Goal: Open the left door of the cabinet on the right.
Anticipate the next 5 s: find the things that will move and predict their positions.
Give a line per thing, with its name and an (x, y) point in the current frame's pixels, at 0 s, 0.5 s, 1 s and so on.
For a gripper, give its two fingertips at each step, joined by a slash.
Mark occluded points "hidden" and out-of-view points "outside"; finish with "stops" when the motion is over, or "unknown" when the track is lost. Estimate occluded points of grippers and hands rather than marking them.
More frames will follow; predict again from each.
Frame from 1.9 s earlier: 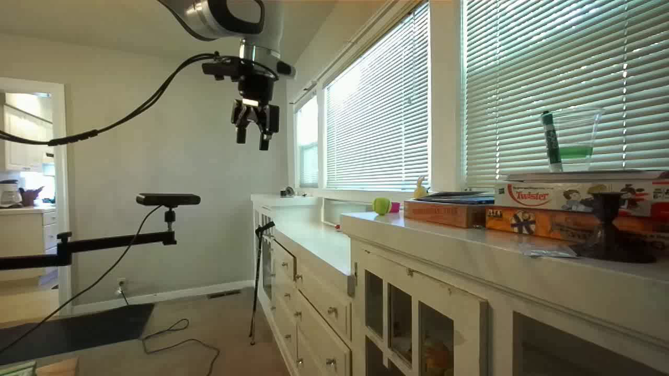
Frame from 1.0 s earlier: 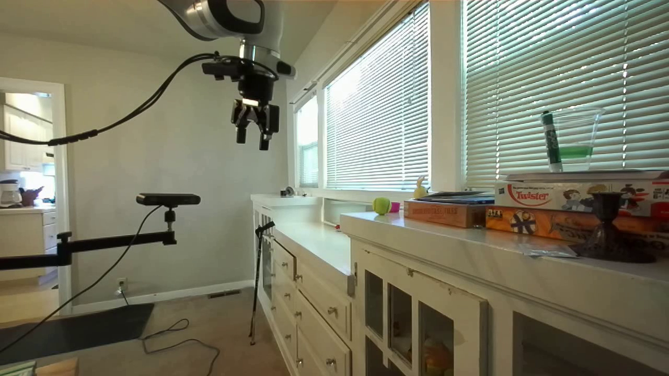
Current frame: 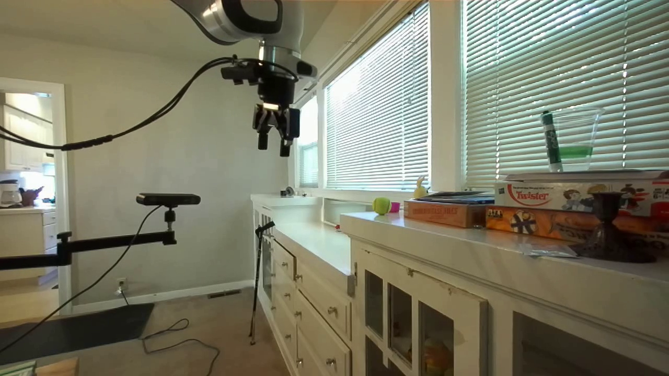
gripper: (283, 157)/(263, 150) (305, 178)/(285, 170) (319, 209)/(301, 198) (312, 257)/(301, 236) (307, 286)/(303, 256) (308, 288)/(304, 258) (355, 331)/(351, 291) (395, 375)/(391, 326) outside outside outside

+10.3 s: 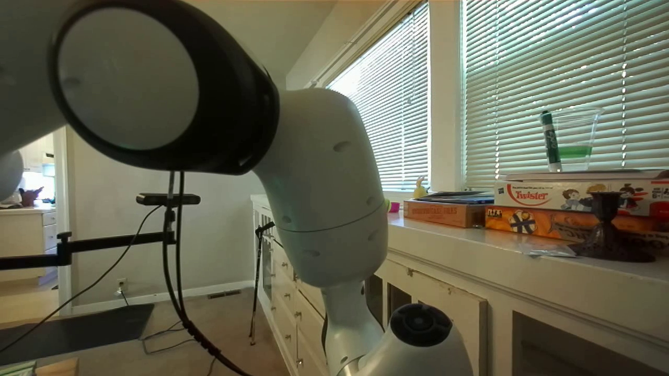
white glass-paned cabinet door: (420, 328) (420, 328) (420, 328) (420, 328) (420, 328) (420, 328) (419, 328) (416, 328) (413, 329) (405, 329) (391, 330)

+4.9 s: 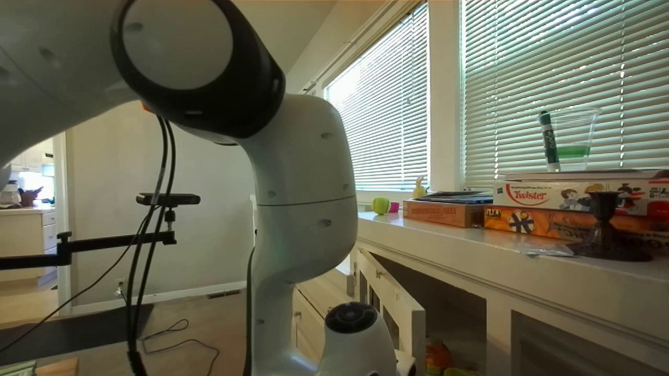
gripper: outside outside outside outside outside outside outside (471, 362)/outside (452, 365)/outside (455, 370)/outside (421, 316)/(365, 331)

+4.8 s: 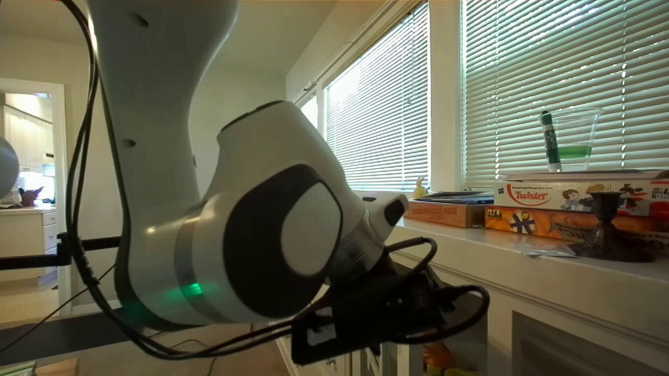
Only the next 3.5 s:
gripper: (441, 334)/(381, 350) (407, 311)/(352, 323) (432, 281)/(374, 294) (439, 242)/(391, 258) (419, 298)/(372, 304) (414, 322)/(386, 325) (407, 322)/(391, 324) (403, 322)/(387, 324)

